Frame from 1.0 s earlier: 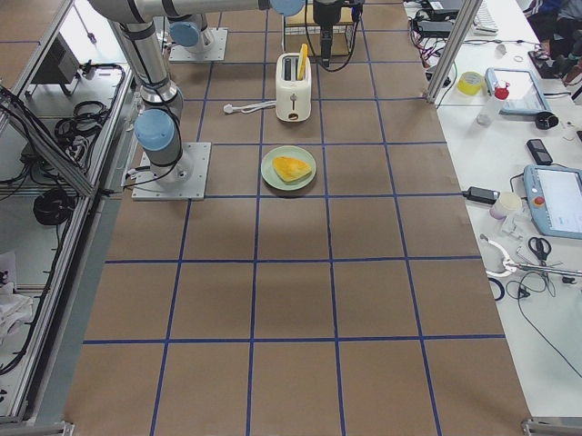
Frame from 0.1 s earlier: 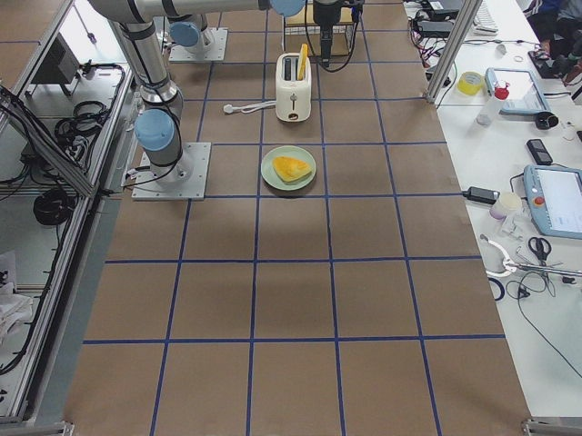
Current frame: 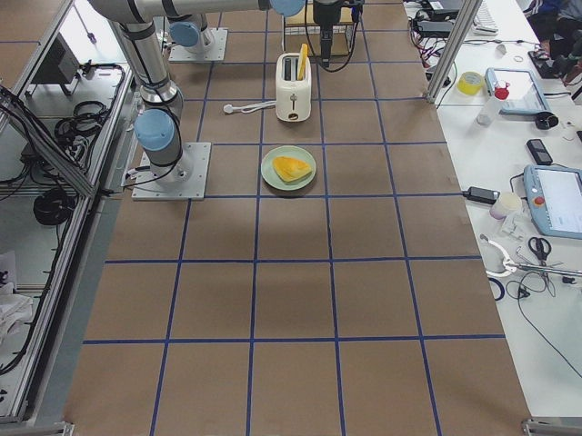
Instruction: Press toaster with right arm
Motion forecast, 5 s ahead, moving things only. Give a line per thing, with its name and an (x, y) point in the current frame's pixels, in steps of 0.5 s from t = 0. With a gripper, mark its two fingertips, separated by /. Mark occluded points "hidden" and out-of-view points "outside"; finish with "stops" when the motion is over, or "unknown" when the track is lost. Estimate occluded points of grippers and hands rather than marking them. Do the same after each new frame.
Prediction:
black robot gripper: (326, 66)/(326, 64) (326, 66)/(326, 63) (326, 64)/(326, 62) (322, 66)/(322, 64) (317, 69)/(317, 67) (311, 75)/(311, 73) (304, 83)/(304, 81) (298, 92)/(298, 90) (295, 96)/(295, 94) stops

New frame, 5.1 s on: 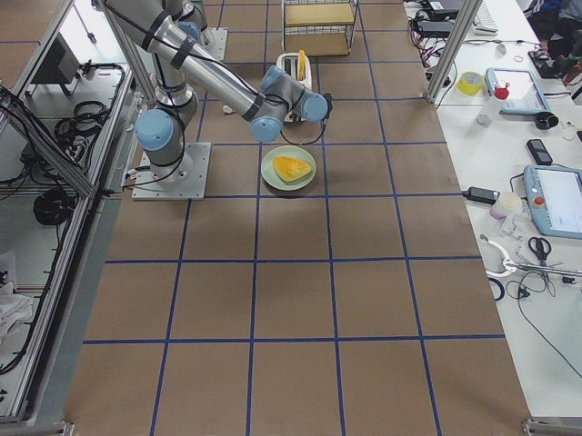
black robot gripper: (294, 101)/(294, 99) (294, 105)/(294, 104) (293, 107)/(293, 105) (293, 108)/(293, 106) (293, 109)/(293, 107) (300, 108)/(300, 107) (307, 108)/(307, 106) (315, 107)/(315, 105) (320, 82)/(320, 80) (323, 67)/(323, 65) (325, 64)/(325, 62)

